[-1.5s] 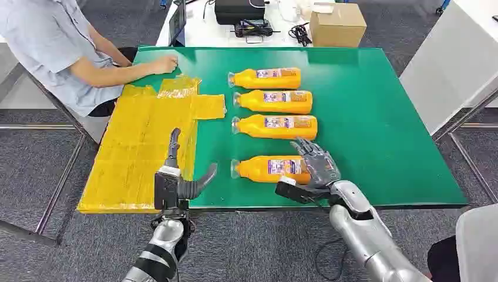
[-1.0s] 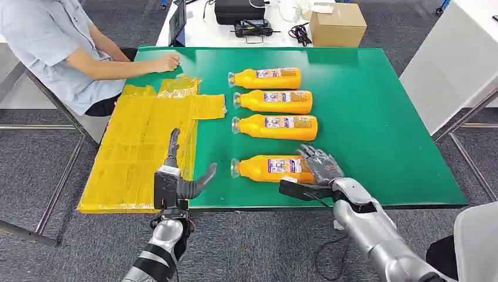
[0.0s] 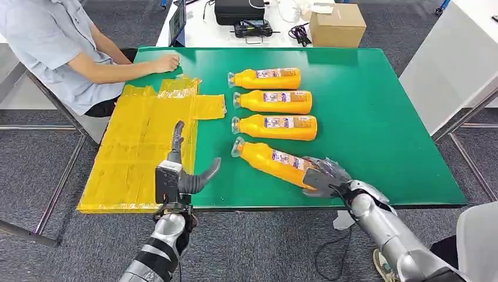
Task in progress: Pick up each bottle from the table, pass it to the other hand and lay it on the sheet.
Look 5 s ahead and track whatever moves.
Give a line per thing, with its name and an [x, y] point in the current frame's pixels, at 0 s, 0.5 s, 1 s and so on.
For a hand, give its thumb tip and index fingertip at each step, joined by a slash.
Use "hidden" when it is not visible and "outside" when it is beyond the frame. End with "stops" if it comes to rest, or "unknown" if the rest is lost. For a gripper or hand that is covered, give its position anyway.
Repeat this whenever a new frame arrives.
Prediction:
orange bottle: [279, 164] [277, 154] [275, 143] [251, 148] [232, 152] [221, 156] [213, 159] [212, 158] [187, 142] [168, 136] [170, 151]
white handheld controller: hidden hidden hidden hidden hidden hidden hidden hidden hidden [464, 88] [452, 105]
left robot hand: [219, 159]/[181, 122] [224, 170]/[196, 134] [229, 181]/[211, 145] [231, 177]/[215, 150] [230, 172]/[214, 150] [226, 166]/[207, 145] [218, 161]/[204, 136] [223, 159]/[206, 134] [202, 150]/[182, 120] [184, 148]/[171, 118] [182, 160]/[186, 134]
right robot hand: [304, 192]/[305, 157] [295, 187]/[302, 153] [286, 183]/[299, 148] [267, 185]/[275, 148] [253, 187]/[257, 149] [244, 191]/[249, 152] [237, 193]/[243, 154] [241, 189]/[248, 146] [280, 171]/[289, 138] [299, 161]/[315, 134] [281, 168]/[304, 135]
second person's hand with red bracelet: outside outside outside outside outside outside outside outside outside [453, 72]/[445, 83] [439, 91]/[431, 102]

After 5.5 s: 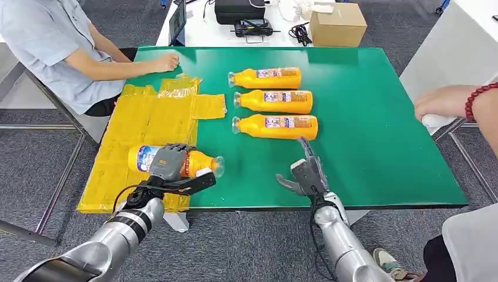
orange bottle: [174, 161] [176, 166] [178, 163] [180, 161] [181, 160] [181, 164] [181, 165] [181, 165] [176, 163] [166, 112] [163, 76]
orange bottle: [278, 127] [278, 127] [278, 127] [278, 127] [278, 127] [278, 127] [281, 130] [294, 143] [300, 149] stops
left robot hand: [187, 171]/[192, 146] [190, 176]/[195, 150] [193, 173]/[201, 146] [196, 169]/[207, 142] [202, 167]/[212, 137] [211, 170]/[217, 129] [226, 181]/[229, 134] [241, 196]/[233, 143] [248, 201]/[235, 146] stops
right robot hand: [277, 176]/[300, 139] [276, 178]/[299, 141] [281, 179]/[304, 142] [286, 180]/[310, 143] [290, 181]/[314, 144] [294, 180]/[319, 142] [304, 177]/[324, 132] [306, 164]/[316, 120] [301, 162]/[308, 125] [299, 165]/[307, 130] [304, 165]/[313, 129]
seated person's right hand: [174, 56]/[179, 62] [174, 58]/[179, 63] [175, 58]/[179, 63] [175, 58]/[180, 63] [175, 57]/[180, 63] [178, 59]/[183, 65] [201, 77]/[206, 86] [239, 122]/[246, 130] [219, 146]/[224, 157] [185, 103]/[187, 114] [189, 69]/[193, 80]
seated person's left hand: outside outside outside outside outside outside outside [140, 60]/[149, 63] [139, 61]/[148, 64] [135, 57]/[143, 57] [131, 52]/[139, 52]

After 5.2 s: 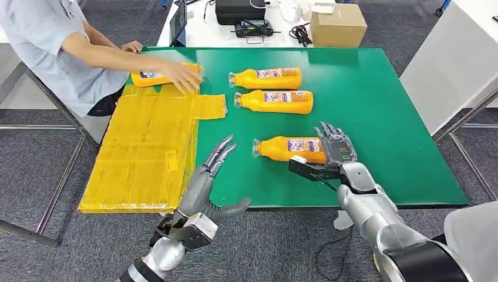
orange bottle: [300, 150] [302, 151] [300, 149] [298, 142] [276, 143] [245, 149] [235, 152] [219, 161] [213, 160] [213, 159] [216, 157]
left robot hand: [249, 200]/[236, 145] [249, 198]/[235, 143] [251, 197]/[235, 141] [237, 187]/[213, 137] [232, 182]/[206, 140] [237, 183]/[217, 146] [234, 178]/[214, 150] [225, 168]/[202, 138] [219, 164]/[196, 127] [219, 161]/[196, 124] [219, 159]/[197, 131]
right robot hand: [307, 165]/[315, 128] [313, 167]/[322, 137] [313, 167]/[322, 140] [309, 169]/[321, 141] [289, 175]/[301, 142] [266, 180]/[273, 144] [256, 183]/[261, 146] [244, 192]/[247, 154] [237, 193]/[240, 155] stops
seated person's right hand: [197, 69]/[202, 79] [247, 126]/[244, 143] [228, 128]/[230, 140] [183, 107]/[184, 115] [165, 95]/[163, 101] [168, 93]/[167, 100] stops
seated person's left hand: [131, 51]/[138, 51] [135, 62]/[145, 60] [134, 62]/[144, 61] [130, 61]/[138, 58] outside outside outside outside outside outside outside

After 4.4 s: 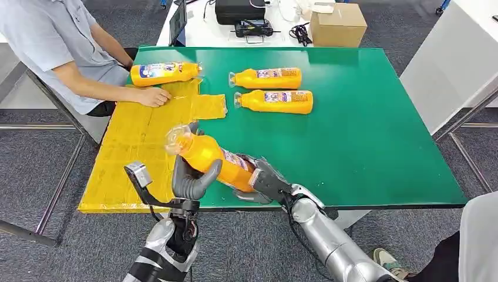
orange bottle: [212, 160] [216, 158] [219, 156] [223, 158] [227, 160] [214, 154] [189, 142] [182, 139] [181, 145] [178, 161] [172, 164]
white handheld controller: hidden hidden hidden hidden hidden hidden hidden hidden [489, 102] [478, 105] [482, 103]
left robot hand: [219, 161]/[196, 123] [219, 159]/[197, 130] [219, 157]/[197, 136] [220, 158]/[200, 140] [225, 159]/[205, 141] [220, 154]/[195, 135] [202, 147]/[176, 123] [196, 150]/[183, 119] [197, 154]/[200, 126] [200, 172]/[207, 148] [197, 175]/[203, 150]
right robot hand: [234, 192]/[240, 154] [236, 190]/[243, 154] [237, 189]/[247, 154] [239, 192]/[247, 153] [240, 196]/[246, 149] [245, 189]/[257, 144] [255, 185]/[273, 142] [259, 183]/[278, 142] [261, 179]/[281, 139] [258, 178]/[276, 137] [254, 177]/[273, 136]
second person's hand with red bracelet: outside outside outside outside outside outside outside outside [472, 87]/[469, 98] [455, 90]/[453, 103] [455, 88]/[453, 101]

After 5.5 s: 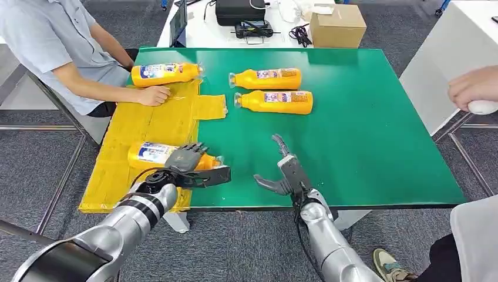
orange bottle: [174, 158] [171, 160] [172, 160] [172, 160] [172, 160] [172, 160] [172, 160] [161, 134] [151, 107] [149, 97] [147, 93]
orange bottle: [275, 101] [275, 101] [275, 101] [275, 101] [290, 123] [294, 146] [298, 170] stops
left robot hand: [198, 171]/[207, 148] [201, 168]/[207, 143] [207, 161]/[211, 130] [213, 155]/[215, 117] [220, 158]/[184, 118] [220, 160]/[184, 125] [220, 162]/[184, 132] [225, 164]/[189, 130] stops
right robot hand: [254, 176]/[273, 136] [257, 174]/[276, 134] [264, 173]/[287, 135] [271, 172]/[298, 136] [310, 160]/[335, 132] [305, 166]/[326, 131] [300, 171]/[317, 130] [289, 175]/[301, 138] [279, 178]/[285, 146] [286, 179]/[295, 145] [289, 180]/[298, 146]
seated person's right hand: [169, 90]/[167, 97] [169, 90]/[167, 97] [194, 90]/[196, 98] [220, 90]/[225, 100] [254, 121]/[257, 130] [226, 134]/[226, 148] [198, 146]/[196, 167] [184, 122]/[182, 139] [169, 98]/[169, 111] [166, 87]/[166, 101] [164, 81]/[165, 96]
seated person's left hand: outside outside outside [132, 46]/[141, 45] [149, 62]/[160, 57] stops

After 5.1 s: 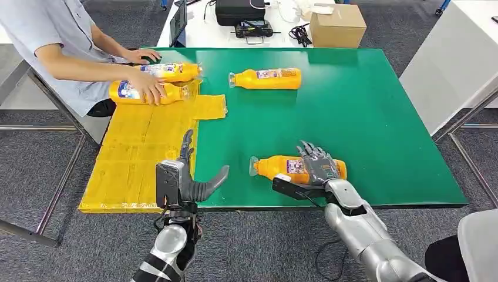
orange bottle: [147, 93] [149, 94] [152, 95] [153, 95] [153, 94] [154, 91] [155, 89] [156, 88] [158, 88] [160, 87] [163, 86]
orange bottle: [300, 170] [310, 165] [326, 164] [334, 166] [335, 165] [305, 154] [277, 145] [263, 143] [254, 141] [245, 140] [236, 139]
left robot hand: [226, 167]/[191, 130] [228, 167]/[193, 131] [232, 167]/[198, 131] [233, 167]/[201, 131] [232, 166]/[200, 132] [233, 173]/[207, 144] [234, 174]/[210, 146] [231, 168]/[207, 137] [231, 165]/[207, 135] [231, 161]/[208, 132] [230, 157]/[208, 130]
right robot hand: [289, 181]/[298, 146] [305, 178]/[311, 150] [327, 179]/[331, 152] [337, 182]/[341, 153] [335, 183]/[342, 154] [306, 175]/[314, 143] [282, 168]/[287, 134] [270, 167]/[275, 132] [262, 167]/[267, 132] [254, 166]/[260, 131] [247, 166]/[252, 130]
seated person's right hand: [164, 80]/[165, 96] [166, 81]/[167, 97] [168, 82]/[169, 96] [169, 82]/[171, 95] [170, 81]/[172, 93] [170, 79]/[173, 90] [170, 76]/[174, 86] [170, 73]/[176, 82] [160, 62]/[166, 70] [150, 51]/[156, 58] [140, 40]/[146, 47]
seated person's left hand: [149, 63]/[159, 60] [150, 64]/[160, 62] [152, 66]/[162, 64] [153, 67]/[163, 65] [151, 67]/[161, 65] [149, 65]/[160, 63] [149, 63]/[160, 61] [149, 62]/[160, 60] [147, 57]/[157, 56] [145, 52]/[154, 52] [143, 48]/[152, 48]

